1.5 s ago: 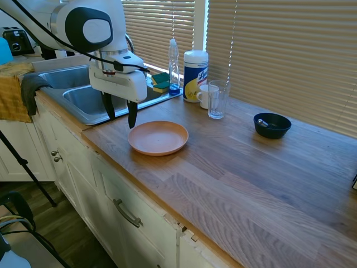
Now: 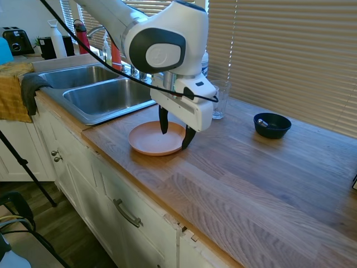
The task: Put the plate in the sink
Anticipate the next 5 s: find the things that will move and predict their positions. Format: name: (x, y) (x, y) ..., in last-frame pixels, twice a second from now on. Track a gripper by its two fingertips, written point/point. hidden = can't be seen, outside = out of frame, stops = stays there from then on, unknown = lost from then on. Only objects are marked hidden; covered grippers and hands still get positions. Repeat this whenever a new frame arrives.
orange plate: (158, 138) (158, 138) (156, 136) (152, 133) (148, 122) (143, 111) (133, 101) (113, 95) (107, 101) (114, 110) hidden
gripper: (184, 147)/(166, 133) (180, 150)/(162, 135) (178, 146)/(164, 134) (174, 142)/(167, 136) (170, 141)/(170, 141) (169, 125)/(169, 125) (148, 89)/(148, 89) (124, 85)/(124, 85) (119, 96)/(119, 96) (123, 105)/(123, 105) (128, 96)/(124, 94)

